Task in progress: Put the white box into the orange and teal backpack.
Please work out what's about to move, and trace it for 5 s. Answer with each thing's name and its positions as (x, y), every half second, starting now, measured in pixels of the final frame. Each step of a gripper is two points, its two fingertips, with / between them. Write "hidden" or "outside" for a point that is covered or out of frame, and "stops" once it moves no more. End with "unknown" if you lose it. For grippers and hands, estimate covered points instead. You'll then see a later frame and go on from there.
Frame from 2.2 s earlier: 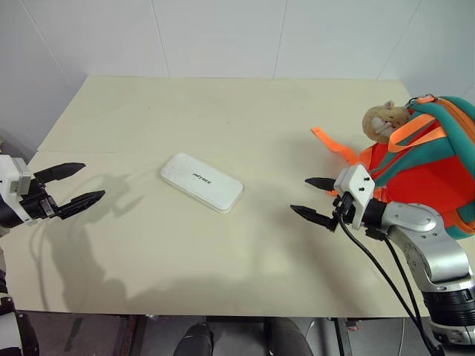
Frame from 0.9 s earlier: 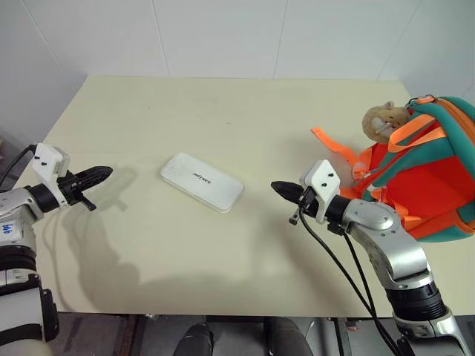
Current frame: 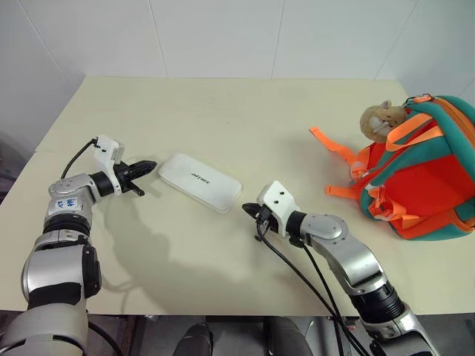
white box: (201, 182) (200, 182) (199, 184) (200, 190) (203, 204) (209, 219) (220, 233) (223, 237) (228, 235) (232, 233) (234, 232)
plush hamster zipper charm: (385, 123) (383, 123) (379, 121) (376, 119) (376, 119) (379, 121) (385, 123) (385, 123) (387, 124) stops
left gripper: (156, 162)/(157, 165) (155, 162)/(156, 164) (160, 166)/(160, 169) (158, 176)/(158, 179) (158, 201)/(158, 204) (162, 224)/(162, 227) (170, 241)/(170, 244) (174, 242)/(174, 245) (179, 238)/(179, 241) (184, 234)/(184, 237) (173, 218)/(178, 228)
right gripper: (243, 205)/(242, 207) (242, 199)/(242, 201) (239, 195)/(238, 197) (243, 196)/(242, 199) (248, 203)/(247, 206) (256, 212)/(255, 215) (267, 222)/(267, 224) (272, 229)/(272, 232) (277, 230)/(276, 233) (281, 231)/(280, 234) (293, 223)/(289, 236)

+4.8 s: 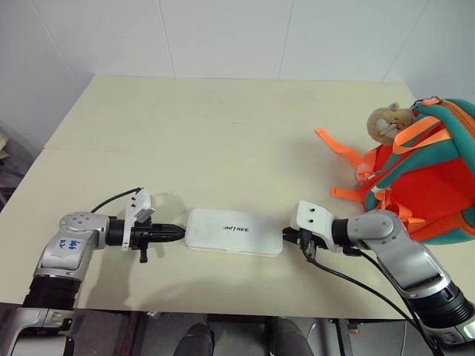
white box: (234, 232) (234, 232) (234, 232) (234, 232) (232, 232) (231, 231) (233, 228) (231, 211) (224, 188) (227, 178) (236, 180)
left gripper: (186, 231)/(186, 234) (154, 198)/(167, 217) (168, 212)/(179, 225) (180, 222)/(188, 224) (189, 229)/(197, 227) (195, 228)/(205, 225) (199, 223)/(207, 220) (197, 205)/(205, 200) (186, 186)/(193, 181) (187, 180)/(193, 174) (197, 180)/(204, 174)
right gripper: (283, 231)/(282, 234) (307, 211)/(300, 238) (295, 207)/(286, 236) (288, 210)/(282, 240) (285, 209)/(280, 238) (284, 208)/(279, 237) (286, 208)/(281, 237) (289, 200)/(278, 227) (304, 182)/(284, 202) (352, 184)/(324, 193) (402, 177)/(368, 181)

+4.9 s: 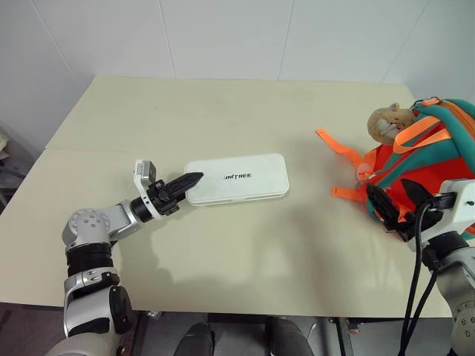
white box: (237, 179) (236, 183) (234, 189) (232, 192) (220, 185) (202, 176) (186, 168) (171, 166) (165, 153) (176, 147) (184, 141)
orange and teal backpack: (432, 174) (432, 174) (431, 171) (430, 167) (410, 166) (380, 165) (346, 168) (319, 189) (316, 204) (316, 198) (317, 195)
plush hamster zipper charm: (390, 125) (390, 125) (389, 122) (389, 119) (362, 125) (319, 137) (275, 151) (250, 192) (253, 217) (252, 209) (252, 205)
left gripper: (197, 179)/(204, 174) (196, 183)/(203, 177) (195, 187)/(202, 182) (193, 191)/(200, 185) (181, 184)/(188, 179) (165, 176)/(171, 171) (151, 169)/(156, 164) (136, 165)/(141, 160) (125, 149)/(130, 146) (130, 133)/(136, 139) (137, 117)/(144, 133)
right gripper: (402, 179)/(367, 184) (403, 169)/(370, 169) (398, 159)/(370, 159) (388, 155)/(377, 155) (357, 162)/(351, 163) (311, 176)/(306, 178) (269, 191)/(265, 194) (271, 243)/(266, 248) (289, 275)/(285, 281) (282, 260)/(278, 265) (278, 249)/(273, 254)

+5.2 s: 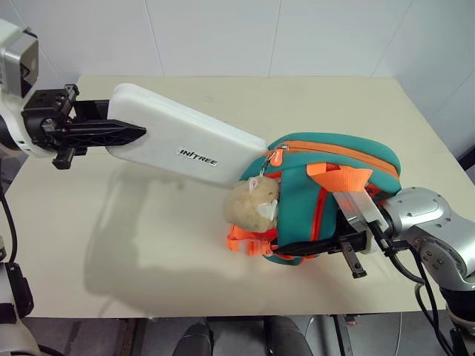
white box: (186, 138) (180, 122) (182, 134) (223, 145) (221, 145) (216, 142) (232, 151) hidden hidden hidden hidden
orange and teal backpack: (318, 194) (314, 191) (312, 189) (315, 188) (314, 188) (312, 187) (311, 185) (307, 181) (306, 180) (302, 180) (296, 180)
plush hamster zipper charm: (252, 205) (249, 201) (247, 202) (249, 199) (245, 201) (240, 202) (238, 195) (235, 187) (234, 185) (231, 188) (227, 193)
left gripper: (140, 111)/(147, 131) (129, 90)/(138, 116) (137, 103)/(144, 130) (191, 111)/(196, 136) (190, 106)/(194, 133) (184, 101)/(188, 130) (208, 115)/(212, 140) (261, 147)/(264, 166) (279, 156)/(281, 176) (268, 152)/(272, 179) (241, 139)/(245, 175)
right gripper: (277, 246)/(272, 251) (275, 243)/(271, 248) (272, 240)/(268, 244) (271, 238)/(266, 243) (269, 238)/(265, 242) (268, 237)/(263, 241) (266, 234)/(261, 238) (263, 231)/(259, 235) stops

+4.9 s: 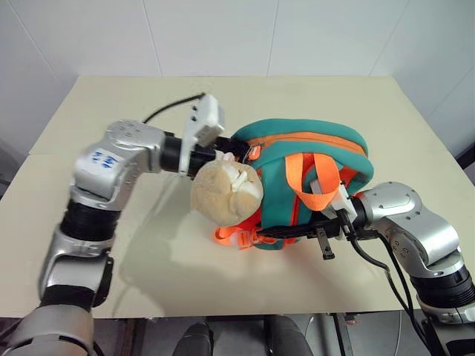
orange and teal backpack: (296, 180) (293, 180) (291, 178) (290, 178) (289, 180) (287, 179) (278, 179) (276, 179) (275, 179) (278, 179) (280, 180)
plush hamster zipper charm: (226, 192) (229, 194) (232, 192) (231, 192) (232, 196) (218, 172) (173, 177) (177, 202) (184, 208) (189, 201) (194, 193)
left gripper: (252, 147)/(257, 181) (194, 108)/(200, 152) (220, 145)/(232, 192) (228, 173)/(241, 216) (229, 187)/(237, 205) (210, 162)/(219, 178) (168, 166)/(172, 181) (174, 190)/(177, 204) (184, 197)/(186, 210) (181, 180)/(185, 200) (177, 164)/(184, 190)
right gripper: (260, 228)/(256, 233) (261, 228)/(257, 233) (261, 225)/(257, 229) (258, 222)/(254, 226) (258, 222)/(253, 226) (257, 221)/(252, 226) (257, 223)/(252, 228) (256, 224)/(252, 228) (255, 225)/(251, 229) (269, 217)/(261, 237) (282, 209)/(272, 245)

